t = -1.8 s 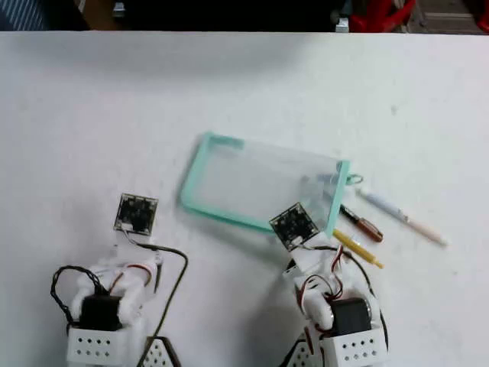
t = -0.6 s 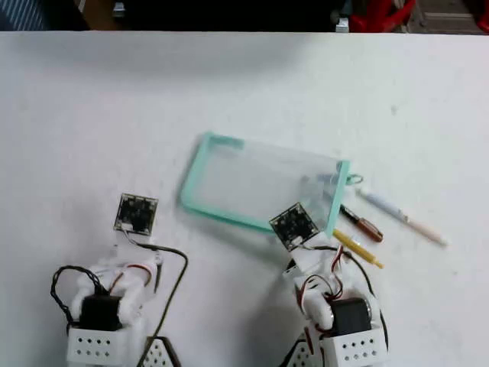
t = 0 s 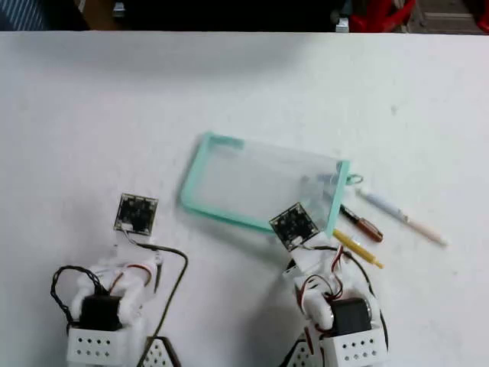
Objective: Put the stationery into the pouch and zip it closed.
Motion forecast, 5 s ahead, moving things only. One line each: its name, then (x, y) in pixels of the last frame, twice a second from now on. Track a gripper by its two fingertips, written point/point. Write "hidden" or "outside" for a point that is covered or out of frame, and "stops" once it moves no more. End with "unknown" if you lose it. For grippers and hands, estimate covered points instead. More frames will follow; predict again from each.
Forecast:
left gripper: (134, 249)/(142, 251) (134, 249)/(142, 251) (134, 249)/(142, 251) (134, 249)/(142, 251) (134, 249)/(142, 251) (134, 249)/(142, 251) (134, 249)/(142, 251) (134, 249)/(142, 251) (133, 217)/(142, 219) (124, 179)/(135, 182) (150, 167)/(167, 174)

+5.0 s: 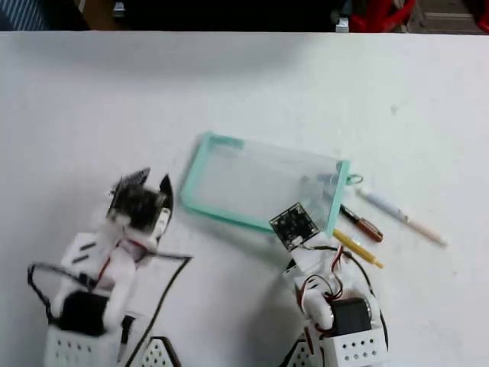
left gripper: (150, 167)/(167, 174) (184, 175)/(203, 186) (202, 183)/(221, 197) (197, 187)/(218, 201) (199, 188)/(221, 200) (203, 191)/(216, 199) (206, 194)/(213, 199) (206, 194)/(213, 199) (206, 194)/(213, 199) (206, 194)/(213, 199) (202, 192)/(210, 196)
right gripper: (296, 255)/(304, 252) (296, 255)/(304, 252) (296, 255)/(304, 252) (296, 255)/(304, 252) (296, 255)/(304, 252) (295, 241)/(304, 237) (312, 216)/(327, 211) (344, 187)/(368, 178) (366, 179)/(391, 159) (358, 183)/(379, 163) (348, 177)/(357, 167)

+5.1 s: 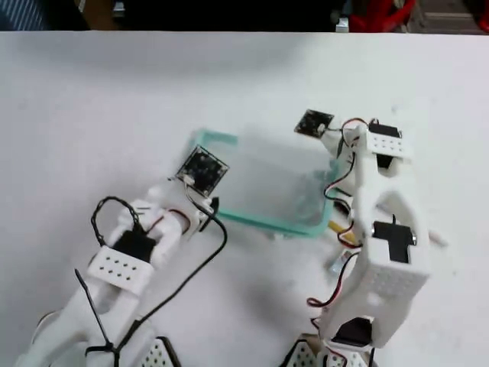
translucent pouch with teal trim: (258, 183) (248, 171) (235, 162) (225, 159) (218, 159) (212, 158) (183, 151) (188, 151) stops
yellow pen: (339, 231) (340, 206) (337, 202) hidden hidden hidden hidden (335, 206) stops
left gripper: (201, 191)/(209, 196) (200, 193)/(221, 206) (197, 195)/(233, 219) (192, 191)/(230, 214) (188, 186)/(216, 197) (184, 180)/(202, 180) (155, 170)/(173, 170) (163, 171)/(181, 172) (162, 173)/(191, 174) (162, 174)/(202, 177) (166, 175)/(200, 178)
right gripper: (345, 175)/(352, 168) (334, 152)/(341, 145) (313, 133)/(319, 126) (292, 128)/(299, 122) (276, 131)/(283, 124) (260, 134)/(267, 127) (258, 135)/(266, 128) (232, 125)/(240, 119) (227, 124)/(234, 117) (222, 122)/(229, 115) (210, 135)/(217, 128)

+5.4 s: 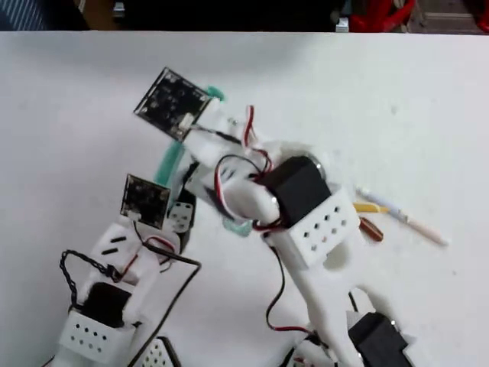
translucent pouch with teal trim: (190, 154) (197, 156) (203, 156) (190, 149) (199, 151) (200, 150) stops
pastel blue and pink pen: (402, 217) (402, 217) (402, 217) (402, 217) (402, 217) (402, 217) (402, 217) (401, 217) (405, 214) (428, 201) (451, 188)
left gripper: (175, 174)/(184, 177) (174, 174)/(183, 177) (176, 174)/(186, 177) (176, 172)/(186, 174) (180, 179)/(189, 181) (182, 177)/(192, 179) (185, 174)/(195, 177) stops
right gripper: (193, 164)/(199, 156) (186, 205)/(191, 196) (180, 258)/(183, 248) (237, 193)/(270, 125) (354, 149)/(392, 127) (370, 178)/(401, 156) (386, 207)/(409, 186) (395, 223)/(410, 205) (397, 215)/(406, 206) (420, 201)/(429, 193) (443, 188)/(451, 181)

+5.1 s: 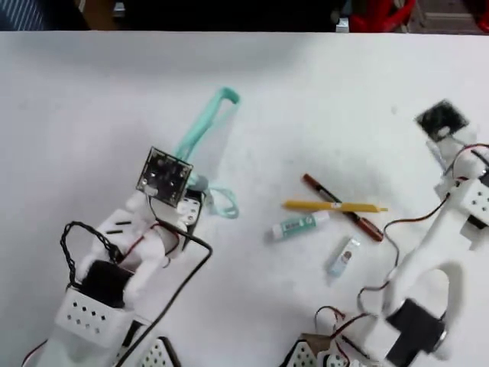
translucent pouch with teal trim: (202, 147) (202, 147) (202, 147) (202, 147) (202, 147) (202, 147) (199, 145) (194, 143) stops
pastel blue and pink pen: (455, 186) (359, 112) (264, 48) (223, 37) hidden hidden hidden hidden hidden hidden hidden
left gripper: (188, 174)/(197, 177) (188, 174)/(197, 177) (188, 174)/(197, 177) (188, 174)/(197, 177) (188, 174)/(197, 177) (188, 174)/(197, 177) (184, 173)/(193, 176) (178, 171)/(187, 174) stops
right gripper: (448, 185)/(455, 178) (353, 111)/(366, 107) (253, 48)/(272, 46) (213, 40)/(231, 39) (223, 57)/(250, 50) (242, 78)/(282, 62) (275, 120)/(310, 103) (318, 176)/(338, 162) (338, 188)/(350, 177) (342, 170)/(353, 161) (347, 151)/(356, 146)

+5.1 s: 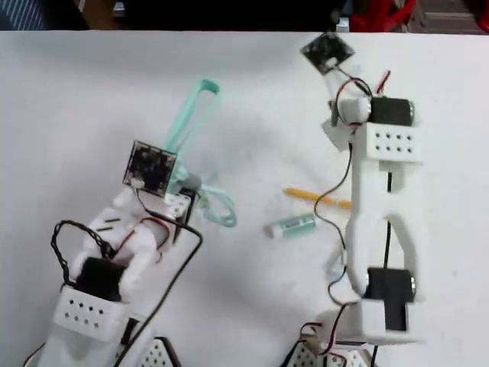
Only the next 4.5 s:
brown and black pen: hidden (345, 121) (299, 87) (249, 49) (217, 64) hidden hidden hidden hidden hidden
yellow pen: (333, 202) (336, 192) (336, 192) hidden (336, 192) stops
right gripper: (348, 148)/(357, 143) (338, 111)/(349, 108) (289, 69)/(304, 65) (243, 28)/(262, 24) (211, 43)/(228, 38) (220, 87)/(235, 77) (256, 150)/(271, 132) (292, 212)/(306, 187) (297, 248)/(302, 219) (283, 244)/(283, 216)

